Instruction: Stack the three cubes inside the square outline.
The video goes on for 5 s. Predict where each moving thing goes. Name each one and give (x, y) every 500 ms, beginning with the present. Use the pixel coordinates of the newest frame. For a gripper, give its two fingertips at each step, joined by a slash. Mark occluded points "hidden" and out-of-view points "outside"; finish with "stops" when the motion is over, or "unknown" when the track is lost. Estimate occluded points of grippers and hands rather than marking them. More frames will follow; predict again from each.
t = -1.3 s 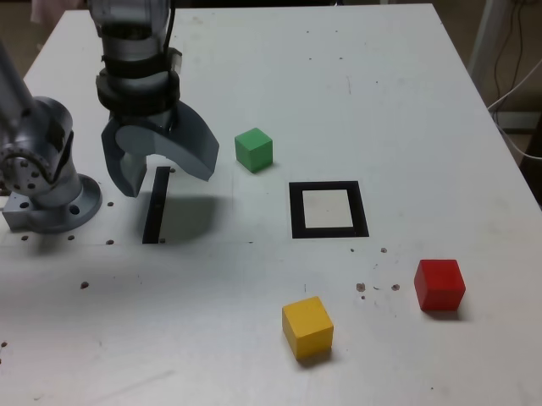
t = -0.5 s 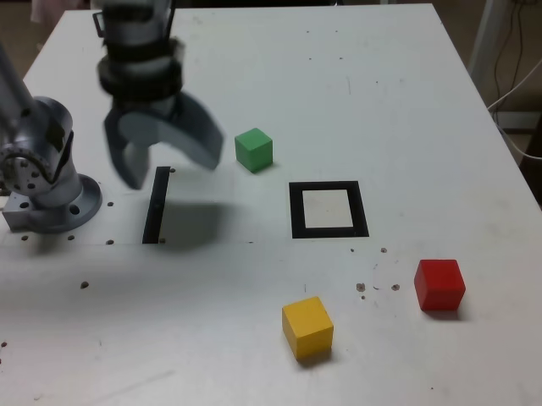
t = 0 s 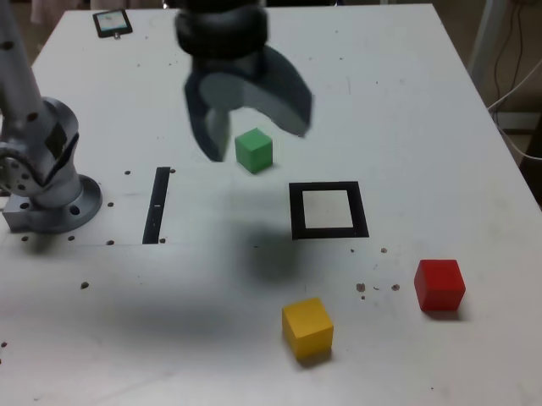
red cube: (440, 285) (440, 285) (440, 285) (440, 285) (440, 285) (439, 285) (429, 276) (385, 231) (342, 186) (325, 178) (325, 194)
gripper: (313, 156)/(229, 149) (436, 179)/(340, 176) (474, 228)/(381, 220) (482, 270)/(396, 258) (478, 292)/(408, 283) (451, 295)/(423, 292) (442, 299)/(421, 297) (384, 222)/(366, 220) (326, 171)/(309, 170) (331, 194)/(314, 194) (353, 208)/(313, 206)

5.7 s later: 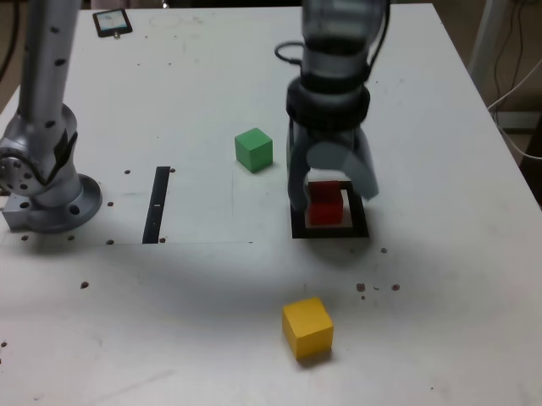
yellow cube: (307, 327) (307, 327) (307, 327) (307, 327) (312, 330) (314, 250) (311, 155) (313, 121) (325, 134) (324, 166) (330, 174)
gripper: (382, 201)/(306, 197) (351, 216)/(261, 219) (350, 303)/(261, 310) (325, 335)/(267, 333) (326, 341)/(288, 341) (320, 299)/(299, 300) (315, 163)/(295, 165) (315, 122)/(296, 124) (333, 143)/(315, 144) (329, 174)/(311, 174) (337, 183)/(318, 182)

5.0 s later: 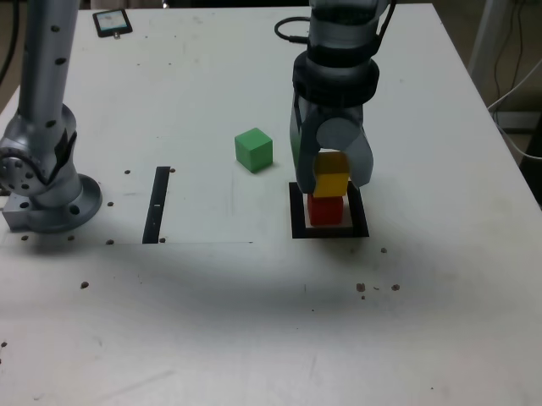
green cube: (254, 151) (254, 151) (254, 151) (254, 151) (254, 151) (260, 154) (266, 157) stops
gripper: (337, 183)/(318, 182) (377, 180)/(301, 178) (344, 144)/(269, 144) (288, 127)/(221, 132) (273, 154)/(231, 157) (265, 162)/(243, 164) (264, 143)/(251, 145) (299, 106)/(259, 111) (315, 120)/(243, 128) (311, 134)/(241, 137) (309, 148)/(241, 149)

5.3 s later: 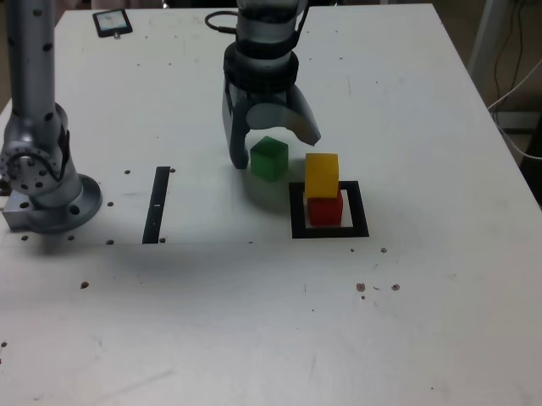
green cube: (269, 159) (271, 159) (274, 161) (284, 146) (295, 126) (310, 120) (317, 135) (321, 144) (323, 146) stops
gripper: (308, 155)/(242, 155) (297, 167)/(247, 167) (285, 173)/(257, 174) (277, 157)/(261, 158) (290, 117)/(272, 119) (321, 135)/(297, 136) (324, 150)/(300, 151) (371, 156)/(303, 159) (370, 153)/(291, 156) (319, 103)/(231, 109) (194, 161)/(109, 148)

